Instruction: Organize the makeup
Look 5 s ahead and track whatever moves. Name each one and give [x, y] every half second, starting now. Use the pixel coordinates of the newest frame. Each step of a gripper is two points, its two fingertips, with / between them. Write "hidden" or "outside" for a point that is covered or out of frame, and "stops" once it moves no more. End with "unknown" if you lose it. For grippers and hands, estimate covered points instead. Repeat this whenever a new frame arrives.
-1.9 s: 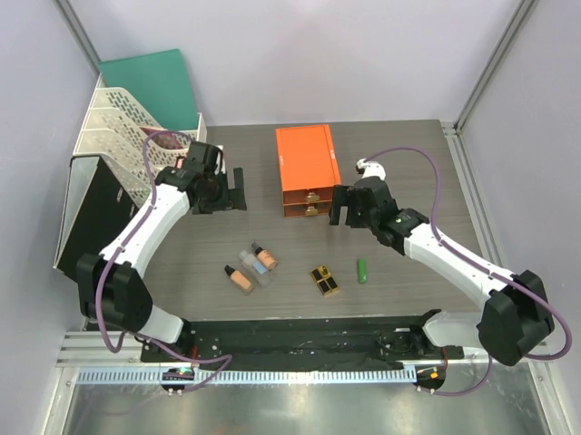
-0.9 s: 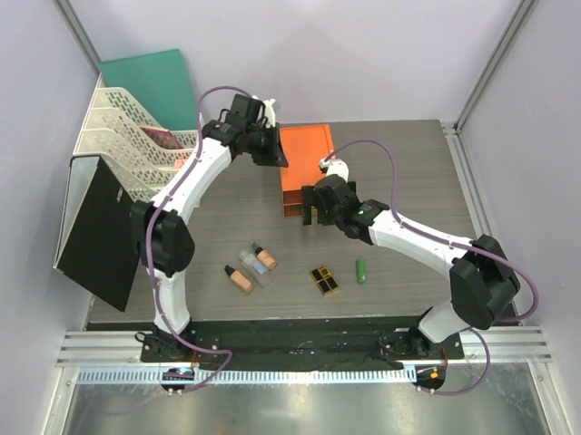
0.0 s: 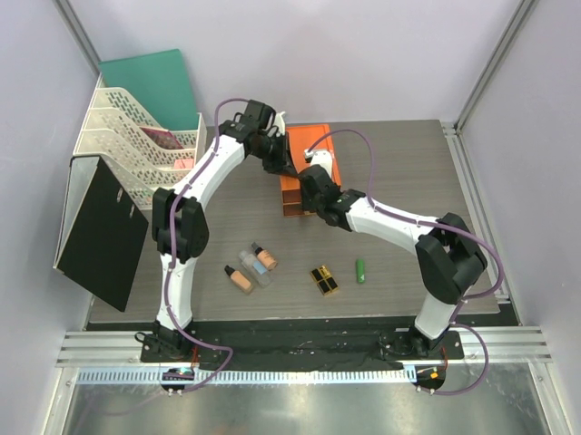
clear drawer with gold handle: [309, 178] [310, 183] [313, 196] [317, 213] stops
rectangular beige foundation bottle: [239, 279] [239, 279] [239, 279] [239, 279] [239, 279] [239, 279] [239, 279] [239, 279] [239, 279] [240, 279] [240, 249]
round peach foundation bottle: [264, 256] [264, 256] [264, 256] [264, 256] [264, 256] [264, 256] [264, 256] [264, 256] [268, 254] [272, 251] [280, 244]
robot's left gripper: [298, 175]/[298, 175] [298, 177]/[298, 177] [300, 177]/[300, 177] [301, 178]/[301, 178] [296, 175]/[302, 174] [257, 162]/[283, 160] [228, 234]/[257, 230] [216, 269]/[244, 259] [226, 289]/[248, 275] [232, 284]/[249, 274] [236, 262]/[244, 259]
robot's right gripper: [307, 197]/[317, 196] [307, 199]/[318, 198] [312, 224]/[324, 222] [313, 236]/[329, 234] [319, 243]/[341, 239] [325, 205]/[325, 205] [320, 142]/[320, 142] [309, 156]/[309, 156] [307, 158]/[307, 158] stops

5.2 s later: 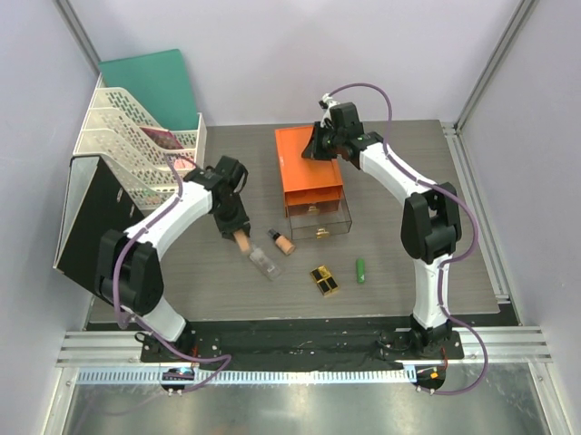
rectangular beige foundation bottle: [241, 238] [272, 204] [308, 199] [321, 210] stops
round peach foundation bottle: [282, 242] [285, 240] [289, 237] [297, 230] stops
clear plastic bottle: [262, 263] [262, 263] [262, 263] [262, 263] [262, 263] [262, 263] [261, 261] [261, 241] [275, 195] [294, 197] [299, 208]
robot's left gripper: [239, 238]/[247, 235] [276, 200]/[283, 197] [309, 196]/[316, 194] [312, 201]/[334, 200] [271, 208]/[297, 204] [250, 253]/[275, 243] [257, 273]/[271, 267] [259, 241]/[270, 238] [275, 193]/[287, 189] [302, 196]/[313, 194] [299, 207]/[310, 211]

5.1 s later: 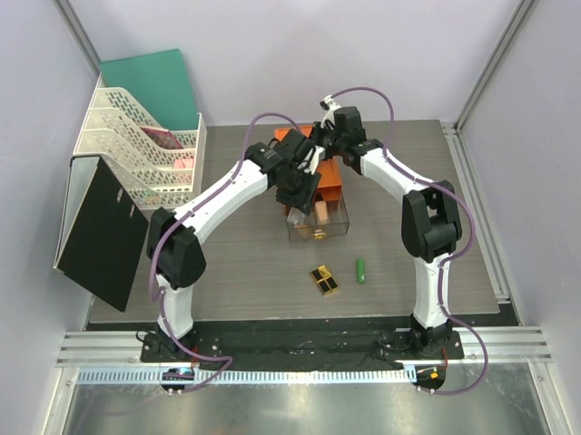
rectangular beige foundation bottle: [320, 210] [320, 211] [322, 211] [322, 211] [322, 211] [325, 210] [331, 205] stops
round peach foundation bottle: [300, 227] [300, 227] hidden hidden hidden hidden [296, 227] [296, 233] [283, 240] [280, 214] [307, 186]
clear plastic bottle: [300, 209] [300, 213] [301, 213] [301, 213] [301, 213] [304, 212] [313, 210] stops
robot's left gripper: [298, 208]/[308, 212] [297, 215]/[311, 224] [277, 188]/[305, 199] [237, 222]/[262, 210] [263, 240]/[281, 222] [278, 244]/[291, 223] [289, 238]/[299, 220] [291, 233]/[297, 226] [281, 242]/[283, 240] [269, 195]/[272, 193] [307, 171]/[311, 170]

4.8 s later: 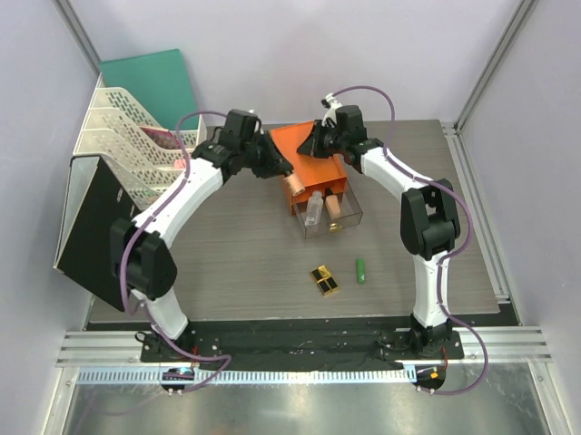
clear drawer with gold handle: [325, 208] [325, 208] [325, 208] [325, 208] [325, 208] [325, 208] [325, 208] [317, 186] [312, 176] stops
round peach foundation bottle: [292, 181] [326, 193] [336, 195] [342, 202] [343, 203] hidden hidden hidden hidden hidden hidden
robot's left gripper: [289, 170]/[292, 168] [325, 181]/[328, 180] [336, 188]/[339, 187] [335, 188]/[353, 180] [341, 182]/[341, 182] [339, 242]/[339, 242] [316, 237]/[316, 237] [299, 209]/[299, 209] [290, 202]/[290, 202] [283, 202]/[283, 202] [270, 161]/[271, 161]

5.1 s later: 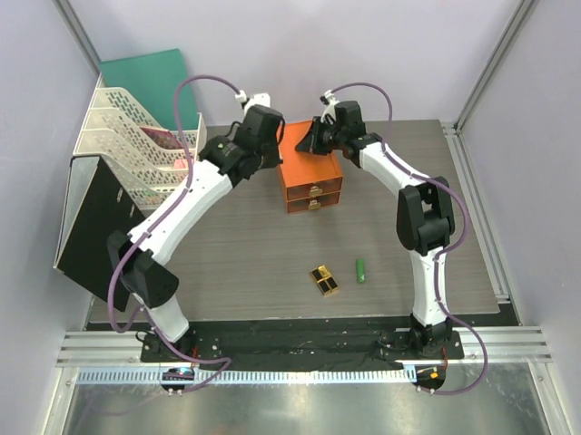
clear drawer with gold handle: [310, 187] [310, 187] [310, 187] [310, 187] [310, 187] [310, 187] [310, 187] [310, 187] [310, 187] [314, 202] [319, 219]
robot's left gripper: [270, 156]/[271, 156] [280, 148]/[280, 148] [292, 160]/[292, 160] [298, 163]/[298, 163] stops
robot's right gripper: [296, 153]/[296, 153] [307, 163]/[307, 163] [320, 194]/[326, 194] [314, 217]/[327, 216] [308, 207]/[319, 208] [317, 213]/[325, 220] [321, 207]/[325, 216] [318, 201]/[320, 209] [314, 203]/[315, 205] [317, 213]/[318, 215] [328, 237]/[328, 238]

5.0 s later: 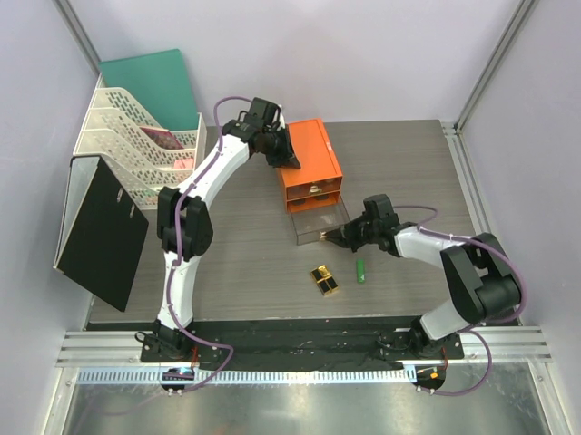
black and gold lipstick: [329, 278] [329, 278] [329, 278] [329, 278] [329, 278] [327, 278] [328, 278] [320, 242] [321, 217] [326, 214] [327, 216]
robot's right gripper: [327, 236]/[327, 237] [325, 221]/[335, 236] [329, 237]/[345, 245] [322, 271]/[336, 267] [325, 273]/[338, 269] [323, 275]/[333, 271] [324, 280]/[329, 277] [323, 252]/[329, 249] [317, 205]/[323, 203] [309, 207]/[330, 200] [348, 215]/[373, 215]

